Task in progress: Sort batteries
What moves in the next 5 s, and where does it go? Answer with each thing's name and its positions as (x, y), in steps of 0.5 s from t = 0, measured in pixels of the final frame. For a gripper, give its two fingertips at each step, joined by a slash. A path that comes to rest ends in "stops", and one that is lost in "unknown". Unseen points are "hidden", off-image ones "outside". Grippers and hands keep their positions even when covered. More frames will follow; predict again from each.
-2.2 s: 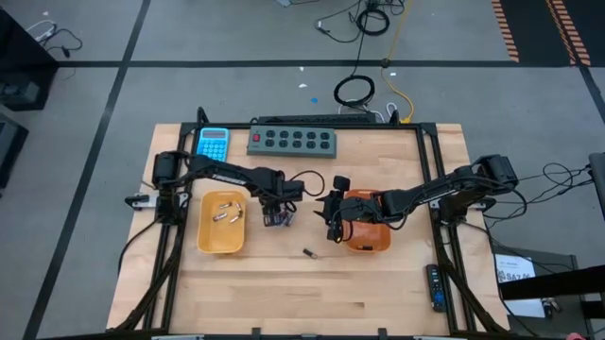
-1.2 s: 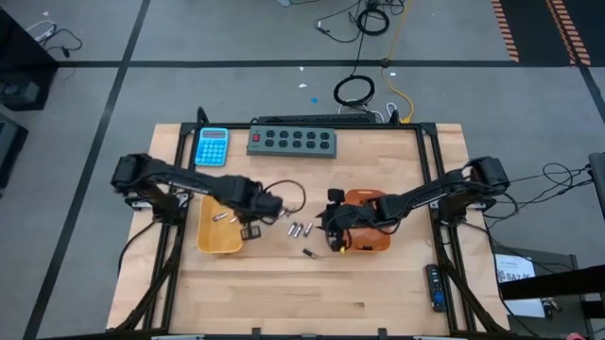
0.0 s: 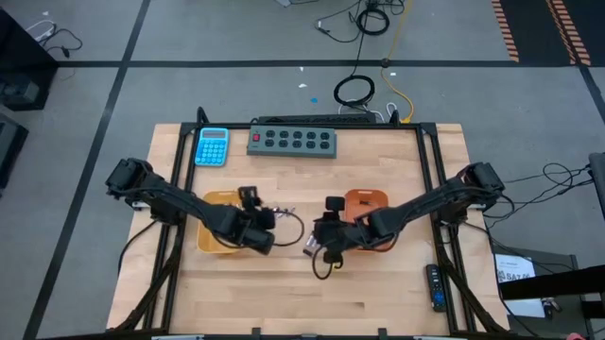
silver battery: (309, 244) (317, 247) (325, 250) hidden hidden hidden hidden hidden (299, 226) (306, 223) (301, 218)
silver battery: (312, 246) (321, 249) hidden hidden hidden hidden hidden (345, 260) stops
robot's left gripper: (263, 201)/(265, 213) (289, 215)/(291, 226) (294, 230)/(296, 241) (292, 234)/(293, 246) (291, 233)/(292, 245) (290, 233)/(291, 245) (288, 233)/(290, 244) (287, 228)/(289, 240) (297, 224)/(300, 236) (307, 217)/(310, 229) (312, 216)/(313, 218)
robot's right gripper: (312, 230)/(313, 221) (336, 250)/(334, 241) (340, 263)/(335, 255) (341, 257)/(333, 248) (329, 254)/(323, 245) (330, 252)/(324, 244) (329, 250)/(325, 246) (303, 234)/(303, 233) (298, 222)/(298, 220) (305, 223)/(305, 222) (305, 221)/(306, 215)

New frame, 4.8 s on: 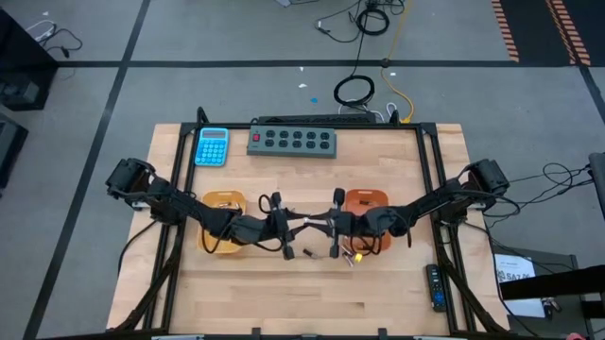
silver battery: (306, 220) (292, 215) hidden hidden (233, 240) hidden hidden hidden hidden hidden (231, 244)
robot's left gripper: (312, 216)/(313, 221) (301, 214)/(302, 217) (229, 227)/(230, 229) (224, 224)/(230, 236) (251, 212)/(256, 225) (283, 208)/(285, 222) (289, 212)/(291, 226) stops
robot's right gripper: (305, 221)/(306, 220) (306, 221)/(309, 207) (312, 219)/(314, 209) (312, 219)/(314, 210) (313, 220)/(315, 211) (334, 255)/(334, 246) (342, 277)/(342, 268) (350, 276)/(350, 267) (351, 273)/(352, 262) (350, 271)/(351, 263) (350, 267)/(349, 258)

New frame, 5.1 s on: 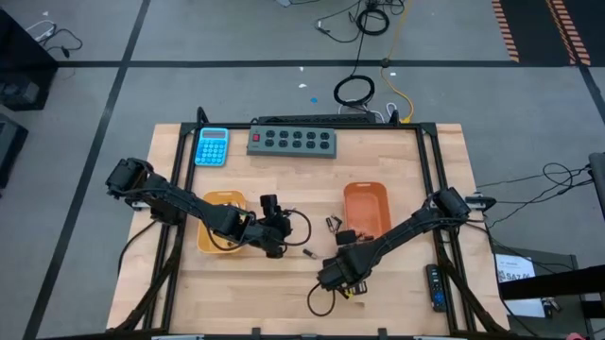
robot's left gripper: (290, 214)/(292, 228) (289, 217)/(290, 231) (286, 218)/(288, 231) (282, 221)/(283, 235) (279, 220)/(281, 233) (292, 221)/(294, 235) (306, 208)/(309, 222) (311, 208)/(312, 210) (309, 210)/(310, 213) (301, 208)/(302, 210) (244, 234)/(245, 237)
robot's right gripper: (348, 266)/(347, 258) (338, 262)/(335, 254) (335, 264)/(332, 257) (332, 263)/(330, 259) (330, 261)/(329, 260) (307, 232)/(307, 230) (297, 213)/(298, 211) (299, 211)/(299, 209) (297, 217)/(301, 205) (307, 222)/(311, 211) (303, 235)/(305, 224)

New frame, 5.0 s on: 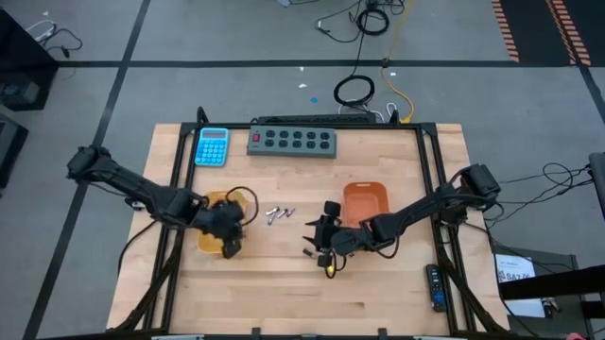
robot's left gripper: (244, 234)/(245, 237) (220, 233)/(223, 236) (225, 229)/(230, 237) (244, 207)/(249, 214) (269, 209)/(271, 215) (271, 209)/(273, 214) (270, 206)/(272, 212) (267, 197)/(267, 198) (232, 227)/(233, 228) (210, 217)/(218, 230) (255, 219)/(260, 231)

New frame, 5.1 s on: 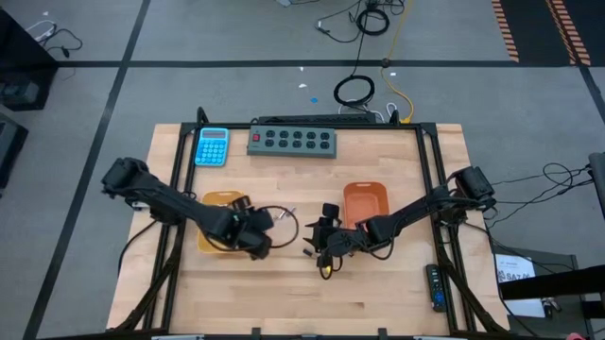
robot's left gripper: (261, 218)/(265, 230) (278, 220)/(280, 230) (277, 225)/(279, 234) (278, 222)/(280, 230) (278, 223)/(280, 232) stops
robot's right gripper: (303, 237)/(305, 227) (317, 249)/(318, 239) (337, 261)/(336, 251) (350, 263)/(343, 249) (351, 256)/(340, 246) (355, 255)/(344, 245) (350, 260)/(337, 244) (357, 261)/(344, 243) (357, 256)/(344, 239) stops

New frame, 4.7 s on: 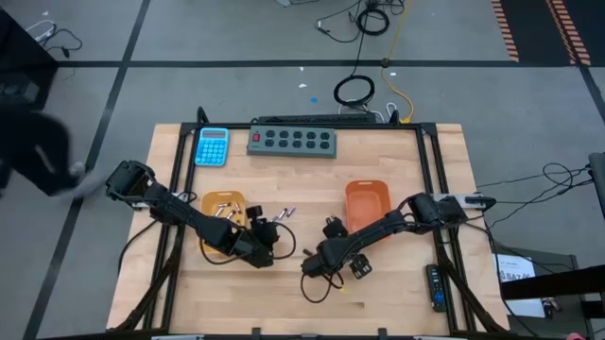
robot's left gripper: (278, 227)/(280, 236) (278, 227)/(280, 236) (278, 227)/(279, 236) (278, 227)/(279, 236) (278, 227)/(279, 236) (276, 228)/(278, 237) (276, 228)/(278, 237) (276, 222)/(279, 233) (276, 209)/(279, 220) (274, 175)/(277, 185) (284, 157)/(288, 167)
robot's right gripper: (359, 254)/(347, 236) (360, 252)/(349, 238) (357, 251)/(349, 241) (357, 251)/(349, 242) (349, 252)/(342, 243) (347, 231)/(342, 219) (365, 221)/(362, 207) (367, 218)/(366, 200) (341, 211)/(344, 194) (327, 192)/(331, 175) (360, 198)/(363, 183)

